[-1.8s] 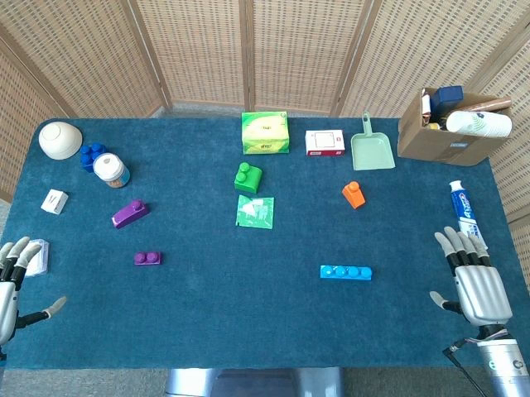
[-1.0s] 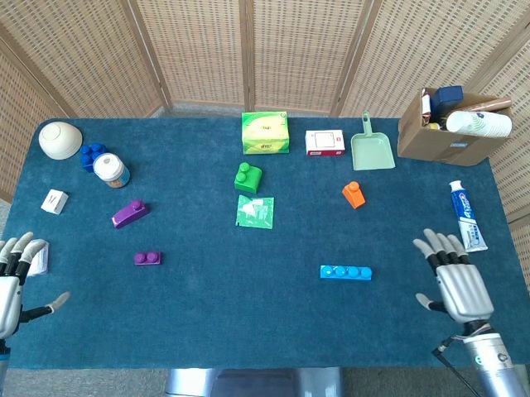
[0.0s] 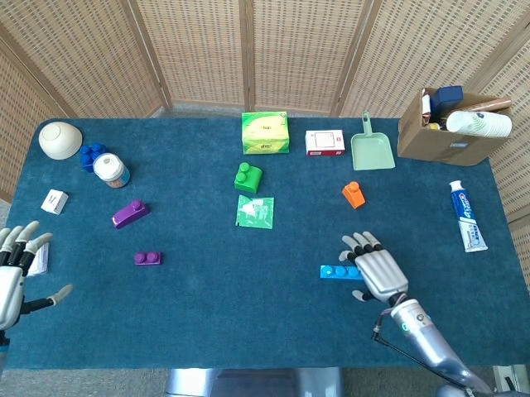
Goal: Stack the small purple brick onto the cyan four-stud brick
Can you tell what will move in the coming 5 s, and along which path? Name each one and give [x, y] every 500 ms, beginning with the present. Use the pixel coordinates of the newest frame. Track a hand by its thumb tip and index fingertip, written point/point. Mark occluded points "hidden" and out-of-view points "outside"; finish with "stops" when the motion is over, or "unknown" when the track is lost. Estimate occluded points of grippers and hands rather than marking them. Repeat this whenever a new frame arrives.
cyan four-stud brick: [346, 273] [346, 273] [346, 273] [345, 274] [339, 275] [322, 273] [294, 267] [264, 265] [250, 266] [240, 270] [231, 281]
left robot hand: [71, 286]/[51, 235] [72, 285]/[52, 234] [71, 284]/[51, 233] [67, 285]/[46, 234] [66, 284]/[44, 234] [62, 284]/[41, 235] [53, 287]/[30, 238] [44, 289]/[17, 242] [42, 291]/[14, 245] [41, 293]/[12, 247] [41, 296]/[11, 251]
right robot hand: [354, 292]/[341, 259] [353, 288]/[342, 258] [351, 285]/[343, 260] [349, 284]/[343, 265] [344, 284]/[337, 267] [329, 281]/[320, 264] [302, 274]/[291, 259] [272, 270]/[260, 257] [259, 270]/[245, 259] [250, 272]/[236, 262] [241, 281]/[226, 273]

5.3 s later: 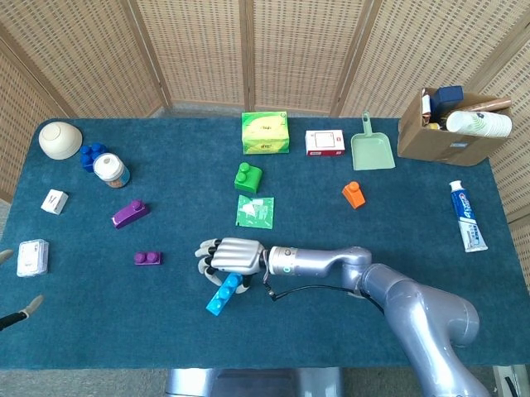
cyan four-stud brick: [226, 292] [223, 294] [222, 284] stops
left robot hand: [42, 297]/[12, 252] [41, 298]/[11, 253] [41, 299]/[10, 253] [45, 296]/[16, 251] [52, 293]/[25, 247] [62, 290]/[38, 243] [69, 287]/[48, 239] [78, 285]/[59, 237] [88, 284]/[75, 236] [98, 284]/[92, 237] [104, 287]/[105, 240]
right robot hand: [237, 290]/[221, 284] [234, 292]/[219, 286] [233, 284]/[217, 277] [238, 278]/[212, 268] [249, 258]/[222, 243] [278, 217]/[255, 194] [325, 178]/[311, 150] [380, 176]/[373, 144] [421, 206]/[419, 175] [453, 235]/[456, 202] [471, 248]/[477, 216]

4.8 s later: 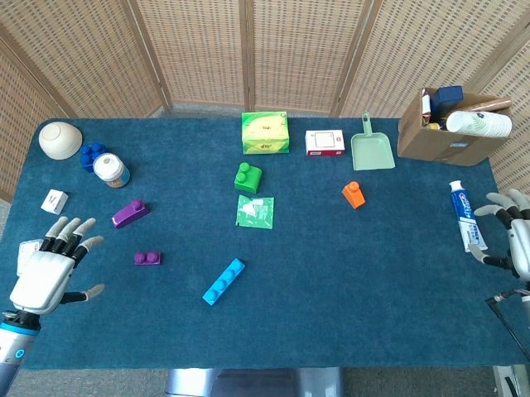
small purple two-stud brick: [147, 258] [147, 258] [147, 258] [147, 258] [147, 258] [147, 258] [147, 258] [148, 258] [149, 257] [155, 254] [166, 260]
left robot hand: [103, 286]/[102, 239] [106, 288]/[109, 242] [112, 281]/[114, 237] [125, 278]/[129, 239] [138, 276]/[142, 240] [147, 274]/[149, 242] [151, 271]/[151, 246] [152, 269]/[153, 248] [150, 266]/[155, 249] [153, 264]/[162, 247] [161, 268]/[175, 255]
right robot hand: [470, 246]/[475, 213] [472, 252]/[479, 220] [472, 256]/[479, 223] [473, 257]/[481, 225] [476, 259]/[484, 227] [480, 260]/[490, 229] [484, 262]/[495, 230] [489, 262]/[500, 231] [493, 263]/[507, 231] [489, 261]/[502, 230] [485, 261]/[499, 230]

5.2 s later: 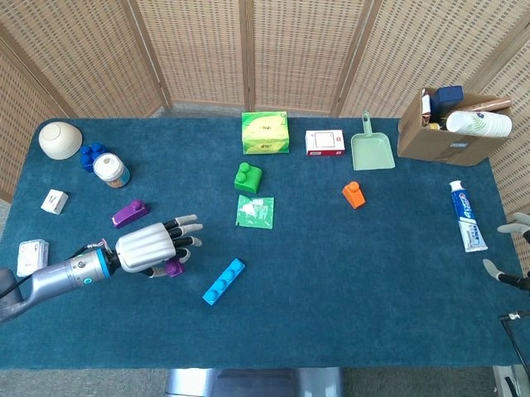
cyan four-stud brick: [224, 281] [224, 281] [224, 281] [224, 281] [224, 281] [224, 281] [225, 281] [229, 276] [232, 269] stops
small purple two-stud brick: [172, 264] [186, 275] [193, 284] [200, 291] [206, 292] [212, 292] [215, 291] [219, 285] [223, 278] [224, 275] [224, 274]
left robot hand: [166, 271]/[182, 261] [178, 280]/[196, 275] [184, 288]/[202, 287] [191, 292]/[208, 295] [197, 293]/[214, 299] [204, 293]/[220, 300] [207, 291]/[223, 300] [210, 286]/[226, 297] [213, 278]/[229, 290] [214, 273]/[235, 282] [209, 264]/[245, 264]
right robot hand: [484, 261]/[499, 230] [488, 261]/[504, 230] [491, 263]/[509, 232] [496, 264]/[515, 234] [501, 266]/[522, 236] [506, 267]/[528, 238] [509, 268]/[528, 239] stops

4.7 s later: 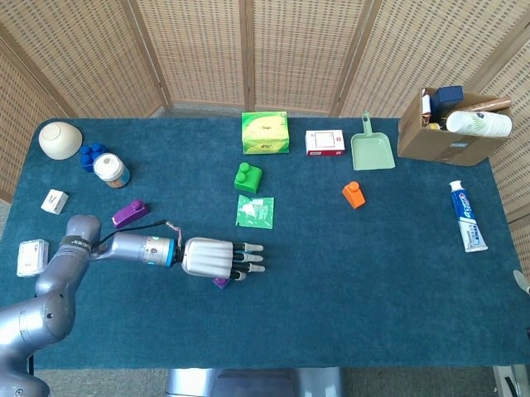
left robot hand: [213, 272]/[238, 279] [207, 258]/[249, 254] [223, 285]/[251, 252] [224, 289]/[249, 252] [229, 294]/[254, 256] [233, 296]/[257, 259] [238, 301]/[262, 264] [242, 303]/[267, 265] [242, 301]/[266, 265] [247, 303]/[272, 266] [250, 303]/[275, 266]

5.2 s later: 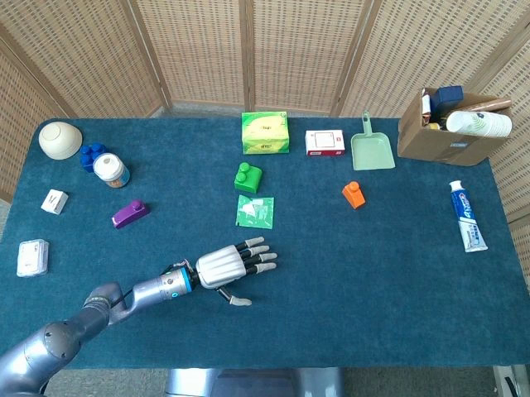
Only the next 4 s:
left robot hand: [250, 303]/[275, 265] [247, 300]/[271, 263] [250, 297]/[274, 259] [248, 288]/[271, 247] [211, 267]/[226, 219] [135, 261]/[132, 212] [54, 288]/[32, 245] [50, 294]/[30, 253] [58, 287]/[39, 246]
right robot hand: outside outside outside [519, 270]/[528, 238] [502, 261]/[522, 227] [472, 255]/[481, 221] [446, 263]/[449, 228] [442, 267]/[444, 232] [442, 269]/[446, 234]

